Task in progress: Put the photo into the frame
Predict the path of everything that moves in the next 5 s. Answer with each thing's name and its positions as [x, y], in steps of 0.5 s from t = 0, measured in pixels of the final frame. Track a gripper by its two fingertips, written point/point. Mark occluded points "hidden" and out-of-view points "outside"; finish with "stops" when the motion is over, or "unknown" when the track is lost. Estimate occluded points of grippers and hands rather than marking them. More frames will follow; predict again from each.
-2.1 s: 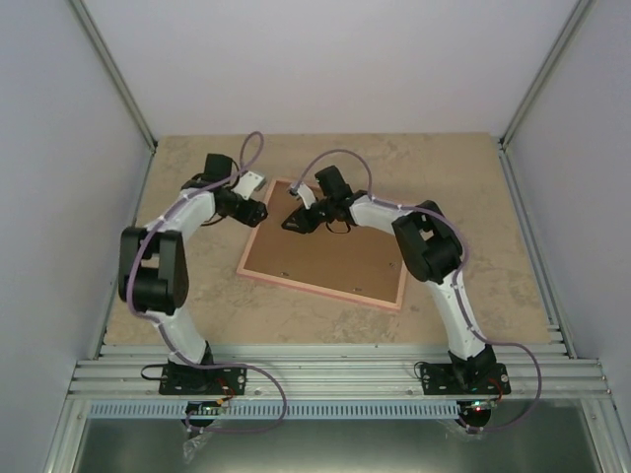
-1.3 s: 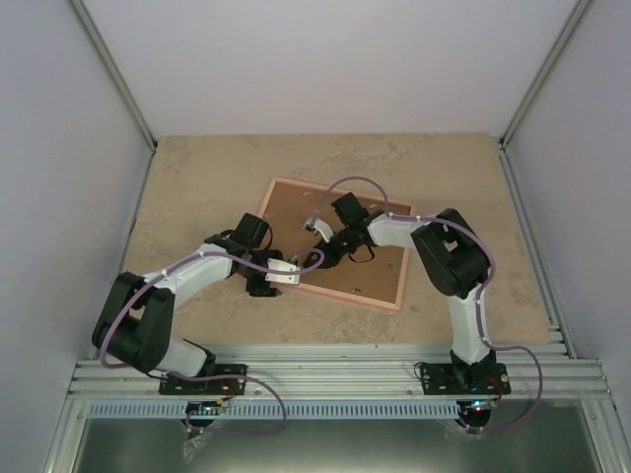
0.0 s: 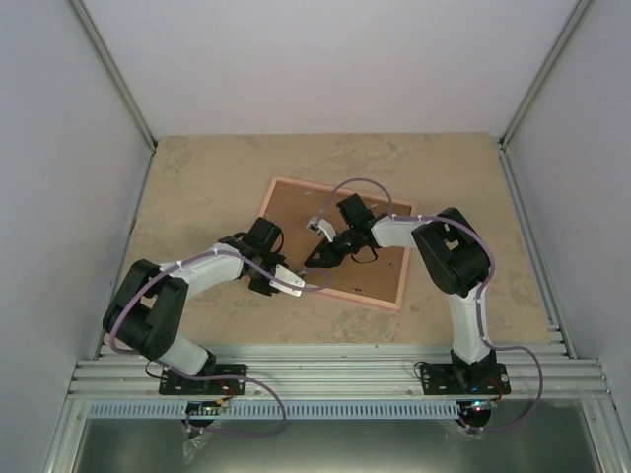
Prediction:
robot's left gripper: [285, 277]/[281, 287] [285, 266]/[277, 290] [334, 280]/[326, 305] [358, 285]/[352, 310] [363, 288]/[358, 307] [362, 289]/[358, 308] [361, 295]/[358, 304] [354, 289]/[346, 310] [345, 275]/[342, 296] stops
robot's right gripper: [307, 265]/[310, 262] [316, 264]/[318, 260] [362, 277]/[366, 273] [369, 275]/[372, 271] [370, 275]/[373, 271] [370, 274]/[373, 271] [370, 273]/[373, 270] [370, 273]/[372, 270] [386, 263]/[394, 252] [396, 266]/[406, 252] [396, 262]/[410, 246]

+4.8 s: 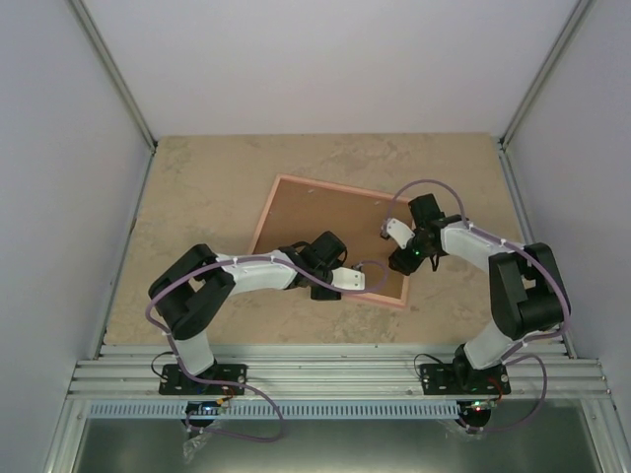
pink picture frame with photo: [336, 238] [347, 232] [349, 226] [349, 225] [349, 227] [340, 253] [333, 268] stops
robot's left gripper: [341, 275]/[340, 295] [346, 275]/[348, 293] [308, 222]/[323, 238] [272, 201]/[291, 210] [268, 196]/[287, 206] [276, 211]/[293, 220] [277, 226]/[293, 233] [279, 228]/[291, 234] [283, 229]/[292, 233] [285, 228]/[291, 232] [273, 225]/[289, 235]
robot's right gripper: [392, 267]/[404, 251] [409, 250]/[425, 235] [419, 242]/[445, 229] [413, 237]/[435, 233] [417, 214]/[423, 213] [386, 205]/[389, 201] [369, 212]/[378, 196] [377, 225]/[384, 209] [377, 215]/[383, 208] [380, 211]/[382, 207] [382, 210]/[385, 207]

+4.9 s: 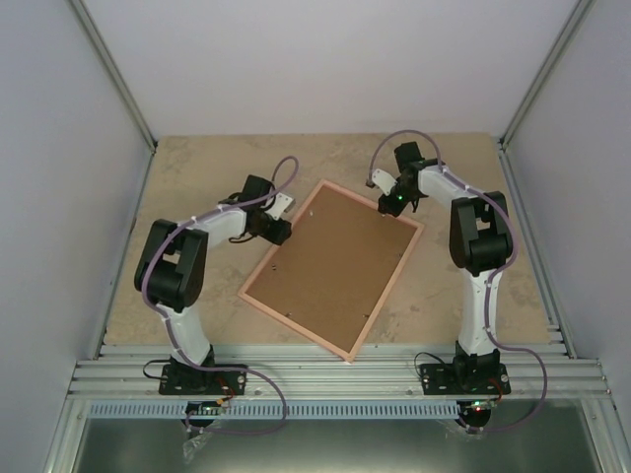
robot's left gripper: [276, 226]/[291, 234] [259, 248]/[281, 263] [265, 249]/[276, 257] [266, 249]/[271, 254] [270, 224]/[288, 237] [290, 197]/[309, 206] [297, 205]/[308, 211] [296, 205]/[303, 210] [296, 204]/[301, 208] [298, 197]/[308, 204] [297, 203]/[305, 209]

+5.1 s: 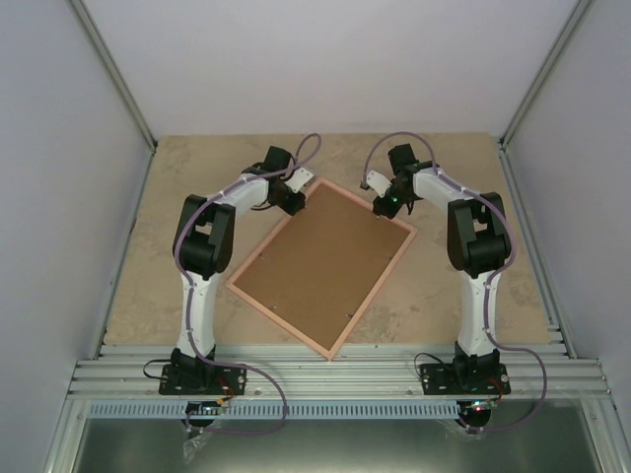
pink picture frame with photo: [323, 262] [322, 262] [332, 248] [350, 219] [346, 220] [343, 221] [339, 227] [338, 236] [336, 241] [335, 241] [345, 230]
robot's left gripper: [298, 203]/[303, 207] [297, 202]/[303, 206] [289, 188]/[304, 200] [313, 218]/[326, 236] [348, 245]/[356, 265] [361, 259]/[365, 270] [358, 270]/[359, 275] [354, 279]/[355, 284] [349, 288]/[349, 293] [349, 287]/[349, 293] [340, 237]/[348, 272]
robot's right gripper: [375, 212]/[377, 209] [374, 213]/[377, 209] [387, 208]/[391, 205] [422, 209]/[426, 209] [415, 218]/[426, 218] [427, 208]/[444, 211] [421, 215]/[437, 223] [413, 215]/[418, 229] [399, 229]/[399, 240] [399, 232]/[399, 237] [404, 218]/[404, 222]

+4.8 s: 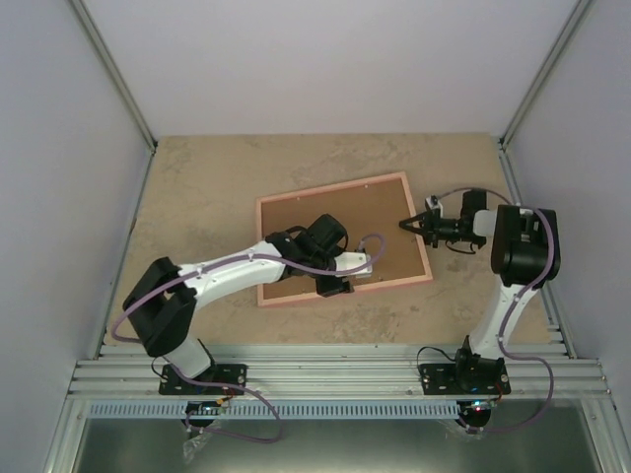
pink picture frame with photo: [338, 239] [357, 212] [395, 159] [416, 124] [350, 176] [346, 205] [347, 226] [344, 230] stops
robot's left gripper: [350, 270]/[352, 291] [303, 194]/[325, 228] [244, 166]/[277, 183] [220, 166]/[255, 175] [201, 166]/[236, 167] [204, 167]/[237, 168] [209, 169]/[242, 169] [212, 171]/[244, 171] [227, 188]/[258, 193] [268, 221]/[293, 227] [279, 224]/[292, 227]
robot's right gripper: [401, 224]/[401, 228] [417, 190]/[417, 192] [452, 144]/[455, 143] [450, 123]/[457, 117] [359, 193]/[362, 183] [344, 239]/[345, 224] [343, 284]/[341, 263] [330, 307]/[324, 272] [328, 246]/[333, 208] [366, 223]/[381, 199] [382, 213]/[400, 192]

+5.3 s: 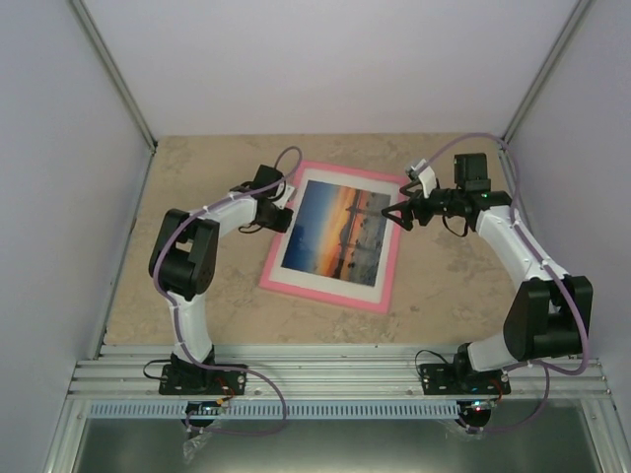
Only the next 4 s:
robot's left gripper: [281, 222]/[287, 224] [294, 207]/[298, 212] [273, 162]/[292, 181] [242, 231]/[267, 240] [251, 243]/[272, 249] [253, 226]/[273, 231] [250, 223]/[272, 228] [230, 179]/[261, 190] [199, 158]/[239, 169]
robot's right gripper: [383, 212]/[401, 191] [395, 211]/[414, 196] [415, 204]/[436, 197] [413, 197]/[434, 195] [405, 217]/[419, 218] [403, 246]/[415, 244] [400, 256]/[411, 254] [419, 251]/[434, 248] [452, 207]/[474, 192]

